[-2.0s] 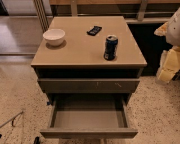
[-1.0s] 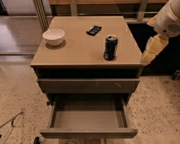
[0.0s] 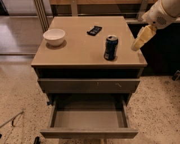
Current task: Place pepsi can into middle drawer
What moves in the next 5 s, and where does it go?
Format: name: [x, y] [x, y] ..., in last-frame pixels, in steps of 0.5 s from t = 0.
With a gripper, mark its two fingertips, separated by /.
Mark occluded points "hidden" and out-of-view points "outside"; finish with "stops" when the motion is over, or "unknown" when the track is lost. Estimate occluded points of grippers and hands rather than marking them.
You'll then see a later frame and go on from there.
blue pepsi can: [111, 48] [111, 48] [111, 48] [111, 48] [111, 48] [111, 48] [111, 48] [110, 47] [109, 47] [110, 48] [111, 52]
robot gripper with yellow fingers: [134, 49]/[142, 17] [130, 51]/[141, 21] [126, 52]/[138, 24] [120, 51]/[132, 25] [115, 52]/[126, 27] [109, 52]/[120, 30] [104, 53]/[112, 34] [104, 51]/[110, 37] [104, 50]/[110, 38] [105, 51]/[111, 39] [106, 56]/[112, 42]

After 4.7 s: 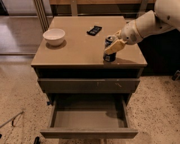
blue pepsi can: [111, 49] [111, 54] [111, 60] [111, 73] [108, 96] [106, 107] [105, 109] [103, 113] [101, 117] [100, 117] [99, 116]
robot gripper with yellow fingers: [105, 52]/[111, 39] [106, 57]/[112, 43] [105, 64]/[112, 50] [104, 77]/[110, 62] [102, 101]/[105, 87] [101, 112]/[104, 98] [100, 115]/[103, 101] [99, 119]/[100, 105] [96, 122]/[98, 110] [96, 122]/[98, 109] [95, 122]/[96, 109]

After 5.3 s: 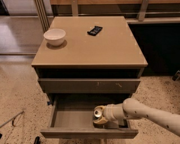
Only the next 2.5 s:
robot gripper with yellow fingers: [94, 122]/[95, 109] [93, 120]/[94, 108] [92, 119]/[93, 108] [92, 119]/[93, 108] [92, 119]/[93, 108] [93, 121]/[95, 99]

